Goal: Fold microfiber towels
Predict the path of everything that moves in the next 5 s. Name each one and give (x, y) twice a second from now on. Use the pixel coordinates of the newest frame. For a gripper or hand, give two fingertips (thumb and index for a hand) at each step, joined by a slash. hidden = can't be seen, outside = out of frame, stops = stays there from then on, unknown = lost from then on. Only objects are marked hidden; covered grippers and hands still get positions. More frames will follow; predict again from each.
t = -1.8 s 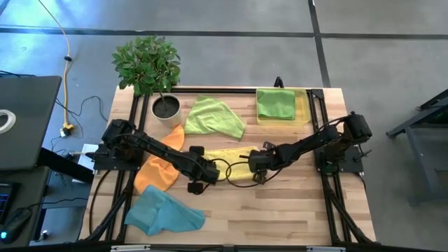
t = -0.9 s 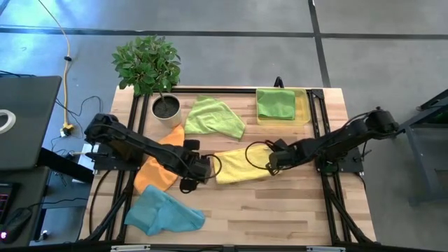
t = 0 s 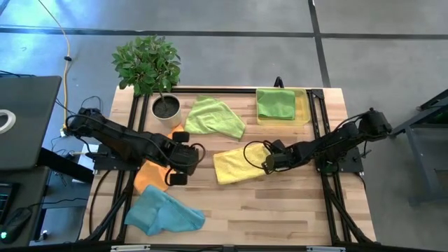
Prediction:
yellow microfiber towel: (244, 164) (252, 162) (251, 163) (250, 164) (247, 165) (246, 166) (246, 166) (246, 166) (247, 166) (248, 165) (258, 154)
robot's left gripper: (190, 156)/(190, 162) (188, 154)/(188, 160) (179, 155)/(179, 161) (174, 155)/(175, 161) stops
robot's right gripper: (272, 160)/(273, 159) (285, 153)/(286, 153) (270, 154)/(270, 154) (250, 165)/(250, 165) (241, 167)/(242, 166) (246, 167)/(250, 163) (265, 158)/(269, 154) (257, 160)/(262, 157) (253, 162)/(259, 158) (253, 160)/(256, 158) (257, 153)/(257, 153)

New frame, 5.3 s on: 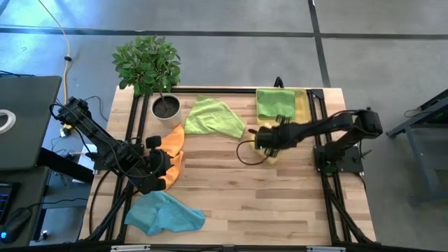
yellow microfiber towel: (268, 143) (276, 117) (275, 108) stops
light green microfiber towel: (213, 118) (213, 118) (213, 118) (213, 118) (213, 118) (213, 118) (213, 118) (213, 128) (222, 149) (226, 153) (228, 153)
robot's left gripper: (173, 158)/(174, 164) (173, 158)/(174, 164) (174, 157)/(174, 163) (174, 156)/(175, 162) (176, 147)/(177, 153) (176, 143)/(178, 149) (176, 147)/(178, 152) (176, 148)/(177, 153) (178, 152)/(180, 157) (185, 155)/(185, 160) (185, 152)/(186, 158)
robot's right gripper: (273, 132)/(273, 132) (280, 104)/(280, 103) (274, 97)/(274, 97) (272, 94)/(273, 89) (260, 99)/(262, 94) (236, 132)/(239, 127) (227, 130)/(231, 127) (232, 144)/(235, 140) (250, 169)/(251, 164) (258, 162)/(261, 158) (259, 163)/(261, 160)

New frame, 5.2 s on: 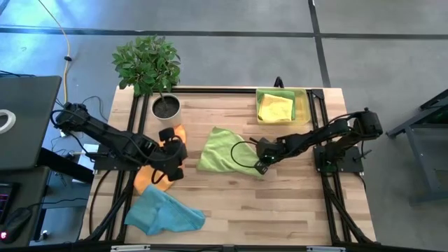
light green microfiber towel: (228, 153) (228, 153) (230, 156) (231, 159) (232, 162) (230, 161) (230, 161) (230, 160) (230, 158) (229, 148) (229, 121)
robot's left gripper: (186, 150)/(187, 155) (198, 148)/(198, 154) (219, 153)/(218, 158) (236, 146)/(235, 151) (239, 137)/(238, 142) (237, 135)/(236, 140) (237, 138)/(236, 142) (235, 144)/(235, 144) (224, 142)/(224, 142) (211, 130)/(211, 130) (202, 107)/(202, 107)
robot's right gripper: (260, 161)/(261, 161) (256, 157)/(256, 157) (256, 177)/(256, 177) (258, 188)/(258, 188) (257, 185)/(257, 185) (252, 178)/(252, 178) (251, 177)/(251, 177) (252, 172)/(252, 172) (257, 162)/(257, 162) (260, 142)/(260, 142) (262, 116)/(262, 116)

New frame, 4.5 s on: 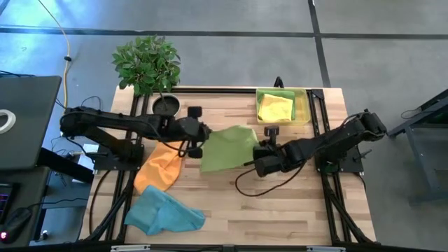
light green microfiber towel: (229, 148) (229, 121) (227, 126) (226, 131) (225, 136) (225, 143) (225, 149) (225, 155) stops
human hand: outside outside outside outside (3, 227)/(23, 228) (7, 222)/(24, 223) (11, 217)/(25, 217) (15, 213)/(26, 213) stops
robot's left gripper: (211, 130)/(211, 130) (202, 107)/(202, 107) (199, 100)/(199, 100) (194, 100)/(194, 100) (202, 149)/(202, 149) (202, 174)/(202, 174) (196, 184)/(196, 184) (194, 185)/(194, 185) (195, 185)/(195, 185) (196, 184)/(196, 184) (194, 191)/(194, 191)
robot's right gripper: (260, 142)/(260, 142) (262, 116)/(262, 116) (255, 106)/(255, 106) (251, 104)/(251, 104) (244, 152)/(244, 150) (245, 153)/(248, 146) (243, 164)/(244, 157) (244, 173)/(243, 167) (243, 161)/(244, 156) (250, 193)/(249, 188) (244, 167)/(244, 162)

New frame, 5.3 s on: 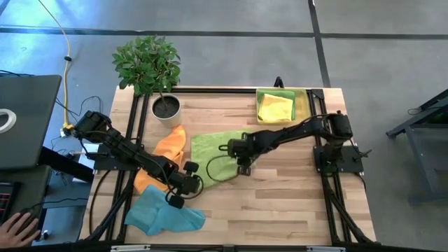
light green microfiber towel: (222, 157) (222, 158) (220, 162) (218, 166) (218, 166) (218, 166) (218, 166) (218, 167) (218, 167) (219, 166) (220, 162)
robot's left gripper: (195, 190)/(195, 190) (195, 189)/(195, 189) (192, 197)/(192, 197) (195, 193)/(195, 193) (195, 193)/(195, 193) (196, 194)/(196, 194) (196, 194)/(196, 194) (195, 195)/(195, 195) (195, 196)/(195, 196) (195, 195)/(195, 195) (197, 180)/(197, 180)
robot's right gripper: (239, 161)/(239, 156) (244, 193)/(243, 188) (246, 176)/(246, 171) (245, 184)/(245, 179) (251, 191)/(250, 185) (244, 179)/(244, 174) (245, 184)/(245, 178) (247, 185)/(246, 179) (246, 186)/(246, 180) (251, 183)/(251, 183) (248, 168)/(248, 168)

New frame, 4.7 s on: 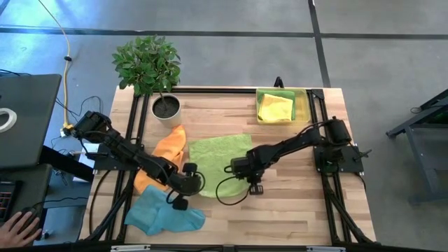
light green microfiber towel: (220, 165) (220, 159) (221, 152) (221, 151) (221, 150) (222, 150) (223, 152) (224, 154) (223, 154) (228, 154) (235, 155)
robot's left gripper: (197, 192)/(197, 192) (196, 168)/(196, 168) (197, 146)/(197, 146) (194, 142)/(194, 142) (193, 140)/(194, 142) (193, 151)/(194, 156) (197, 158)/(198, 163) (202, 164)/(203, 169) (212, 169)/(213, 175) (211, 172)/(211, 177) (202, 168)/(202, 173)
robot's right gripper: (251, 181)/(251, 181) (248, 159)/(248, 159) (248, 141)/(248, 141) (245, 136)/(245, 136) (247, 140)/(251, 135) (265, 145)/(269, 140) (258, 150)/(262, 147) (252, 143)/(259, 140) (246, 144)/(252, 141) (250, 143)/(250, 143) (265, 142)/(265, 142)

